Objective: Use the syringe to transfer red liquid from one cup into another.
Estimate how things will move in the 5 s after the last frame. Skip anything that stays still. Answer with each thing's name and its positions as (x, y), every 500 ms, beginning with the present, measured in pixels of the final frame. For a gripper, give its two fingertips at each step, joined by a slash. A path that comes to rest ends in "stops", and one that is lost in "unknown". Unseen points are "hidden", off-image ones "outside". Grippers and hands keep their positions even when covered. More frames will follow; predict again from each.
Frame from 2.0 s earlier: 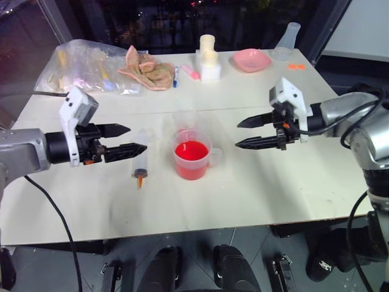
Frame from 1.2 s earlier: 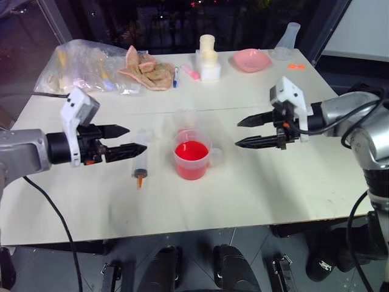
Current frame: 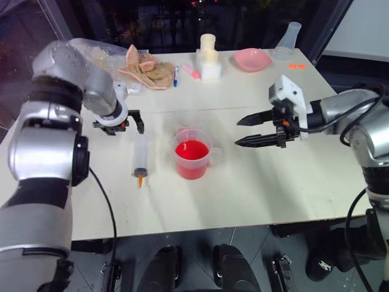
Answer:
clear syringe with orange tip: (140, 158) (139, 157) (138, 157) (137, 157) (131, 92) (184, 47) (195, 86) (201, 115) (202, 120) (199, 124) (193, 128)
left gripper: (142, 133)/(113, 134) (145, 138)/(120, 139) (145, 144)/(125, 146) (144, 149)/(128, 151) (136, 79)/(121, 81) (194, 30)/(176, 32) (209, 77)/(191, 70) (216, 111)/(199, 100) (217, 117)/(200, 106) (214, 120)/(198, 109) (208, 124)/(192, 113)
right gripper: (234, 143)/(236, 124) (235, 143)/(238, 124) (236, 143)/(239, 124) (237, 143)/(241, 124) (236, 141)/(240, 122) (235, 108)/(245, 91) (228, 94)/(236, 82) (218, 87)/(225, 79) (204, 94)/(213, 87) (193, 99)/(202, 93) (187, 97)/(193, 94)

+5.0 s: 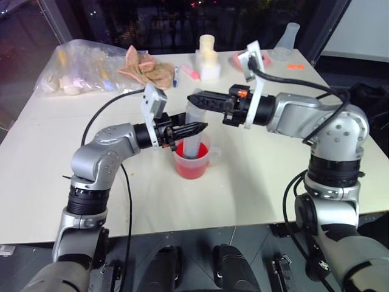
clear syringe with orange tip: (193, 128) (194, 127) (194, 127) (194, 122) (185, 96) (175, 49) (177, 60) (180, 75) (183, 90) (182, 94) (182, 94)
left gripper: (208, 124)/(192, 113) (208, 126)/(192, 115) (207, 128)/(192, 117) (207, 125)/(192, 114) (199, 97)/(181, 89) (189, 40)/(168, 40) (191, 55)/(170, 53) (193, 71)/(173, 67) (196, 87)/(177, 82) (194, 91)/(176, 85) (194, 90)/(176, 84)
right gripper: (187, 97)/(193, 94) (187, 96)/(193, 92) (188, 93)/(194, 90) (184, 91)/(194, 84) (225, 89)/(232, 78) (226, 78)/(237, 69) (205, 75)/(218, 66) (184, 70)/(200, 60) (163, 64)/(181, 54) (167, 63)/(177, 58) (169, 63)/(176, 59)

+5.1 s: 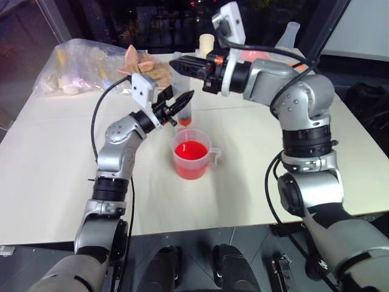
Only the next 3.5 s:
clear syringe with orange tip: (182, 94) (182, 96) (182, 93) (173, 96) (162, 99) (150, 102) (149, 148) (147, 153)
left gripper: (194, 90)/(176, 84) (194, 89)/(175, 83) (194, 86)/(176, 80) (184, 87)/(166, 82) (171, 88)/(154, 85) (158, 89)/(142, 87) (152, 135)/(131, 133) (142, 127)/(112, 123)
right gripper: (169, 63)/(176, 58) (170, 68)/(177, 63) (171, 68)/(179, 64) (185, 73)/(192, 70) (203, 81)/(209, 78) (220, 88)/(226, 86) (214, 94)/(224, 89) (215, 106)/(226, 96)

